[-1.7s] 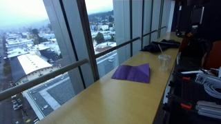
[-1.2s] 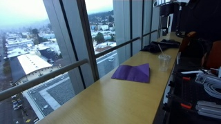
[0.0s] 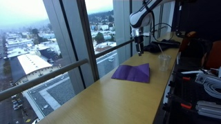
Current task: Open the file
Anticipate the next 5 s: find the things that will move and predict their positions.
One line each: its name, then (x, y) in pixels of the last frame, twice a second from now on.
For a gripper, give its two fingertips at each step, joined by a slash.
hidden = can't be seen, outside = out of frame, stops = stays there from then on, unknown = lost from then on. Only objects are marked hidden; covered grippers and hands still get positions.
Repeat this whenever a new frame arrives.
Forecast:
purple file folder: (132, 73) (132, 73) (132, 73) (132, 73) (134, 69) (135, 65) (137, 63) (139, 64) (139, 66) (136, 69) (135, 73)
gripper: (143, 54)/(141, 56) (146, 59)/(143, 62) (148, 63)/(145, 66) (148, 65)/(147, 66) (146, 58)/(145, 58) (148, 49)/(148, 49) (152, 46)/(152, 47) (158, 54)/(158, 54) (160, 61)/(160, 61) (156, 58)/(156, 58) (154, 54)/(154, 54)

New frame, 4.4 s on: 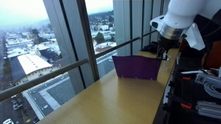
purple file folder: (137, 68) (135, 73) (139, 70) (138, 64) (136, 64) (134, 65) (134, 65) (135, 66) (135, 67) (134, 67) (134, 69)
gripper: (157, 59)/(157, 59) (154, 55)/(154, 55) (156, 49)/(156, 49) (152, 44)/(152, 44) (151, 49)/(151, 49) (152, 58)/(152, 58) (154, 62)/(154, 62) (154, 65)/(154, 65) (153, 67)/(153, 67) (150, 65)/(150, 66) (150, 62)/(150, 69)

